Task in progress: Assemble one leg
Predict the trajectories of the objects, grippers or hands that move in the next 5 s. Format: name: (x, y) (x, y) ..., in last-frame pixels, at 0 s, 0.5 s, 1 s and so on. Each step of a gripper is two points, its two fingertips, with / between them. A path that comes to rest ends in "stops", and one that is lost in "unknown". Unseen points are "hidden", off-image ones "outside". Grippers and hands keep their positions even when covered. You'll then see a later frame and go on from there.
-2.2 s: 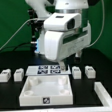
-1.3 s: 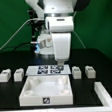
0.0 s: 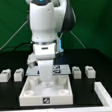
white square tabletop: (47, 89) (48, 90) (48, 91) (56, 92) (72, 95) (76, 97) stops
gripper: (47, 85)/(46, 77) (47, 83)/(46, 80) (46, 81)/(46, 81) (48, 81)/(48, 81) (68, 83)/(68, 83) (71, 86)/(70, 85) (71, 89)/(69, 83) (71, 91)/(69, 82) (70, 89)/(69, 81) (76, 75)/(82, 69) (82, 71)/(97, 67)

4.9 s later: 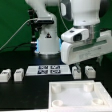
white table leg with tags: (90, 72) (90, 72) (90, 72) (90, 72) (90, 72) (90, 72) (91, 72) (91, 72) (91, 72) (89, 61) (87, 49)
gripper: (82, 72)/(97, 67) (86, 70)/(103, 67) (90, 68)/(106, 66) (89, 68)/(105, 66) (87, 69)/(102, 67) (85, 71)/(100, 69) (86, 71)/(98, 70) (89, 71)/(95, 70) (89, 71)/(95, 70) (86, 57)/(93, 55) (81, 48)/(89, 46)

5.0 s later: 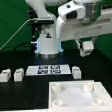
white table leg with tags: (87, 49) (89, 51) (92, 54) (92, 59) (96, 68) (96, 76) (97, 83) (97, 89) (97, 89) (96, 90) (96, 90)
gripper: (81, 48)/(89, 46) (82, 49)/(90, 48) (86, 51)/(95, 50) (86, 57)/(96, 55) (90, 73)/(100, 71) (92, 82)/(102, 80) (92, 85)/(101, 83) (91, 87)/(101, 85) (91, 87)/(102, 86) (86, 88)/(106, 86) (85, 89)/(107, 86)

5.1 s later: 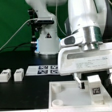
gripper: (85, 89)/(107, 86) (85, 86)/(107, 82) (84, 76)/(107, 71) (79, 83)/(103, 79) (84, 86)/(103, 84) (88, 85)/(99, 85) (92, 85)/(101, 88) (100, 84)/(104, 89) (94, 81)/(109, 91) (89, 83)/(111, 86) (91, 84)/(107, 84)

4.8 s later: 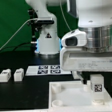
gripper: (87, 84)/(111, 84) (94, 83)/(105, 85) (97, 84)/(103, 89) (99, 84)/(101, 91) (94, 82)/(108, 91) (89, 84)/(111, 88) (89, 86)/(107, 87) (94, 85)/(103, 88) (96, 86)/(99, 91) (93, 85)/(105, 93) (87, 87)/(111, 90)

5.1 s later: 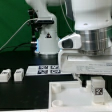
gripper: (86, 87)/(111, 89) (91, 88)/(105, 89) (92, 88)/(101, 91) (93, 87)/(94, 92) (90, 85)/(100, 95) (85, 87)/(107, 91) (89, 88)/(107, 89) (92, 88)/(102, 90) (96, 87)/(99, 93) (96, 86)/(100, 95) (92, 85)/(111, 91)

